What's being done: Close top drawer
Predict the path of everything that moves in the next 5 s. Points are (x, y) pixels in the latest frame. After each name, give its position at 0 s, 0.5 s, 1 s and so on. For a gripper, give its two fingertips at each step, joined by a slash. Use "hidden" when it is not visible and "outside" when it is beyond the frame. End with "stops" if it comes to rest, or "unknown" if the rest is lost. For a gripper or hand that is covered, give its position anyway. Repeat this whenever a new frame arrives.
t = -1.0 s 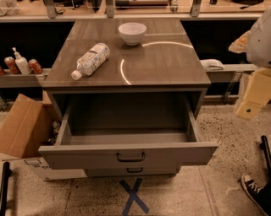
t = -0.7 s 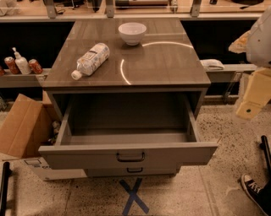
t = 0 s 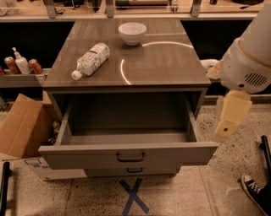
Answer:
grey top drawer: (128, 132) (128, 132) (128, 132) (128, 132) (128, 132) (128, 130) (128, 128) (128, 126) (128, 122) (128, 119) (127, 117)
robot gripper: (219, 141)/(213, 131) (206, 156)/(199, 149) (192, 172)/(185, 167) (181, 184)/(174, 180) (177, 191)/(171, 185) (175, 179)/(170, 174) (173, 170)/(168, 165) (173, 164)/(169, 159) (174, 153)/(170, 148) (173, 143)/(169, 138) (171, 135)/(168, 131)

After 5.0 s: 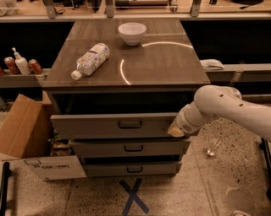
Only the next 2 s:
robot gripper: (171, 135)/(168, 131) (169, 131)/(165, 126) (168, 128)/(165, 124) (169, 128)/(166, 123) (173, 130)/(170, 125)

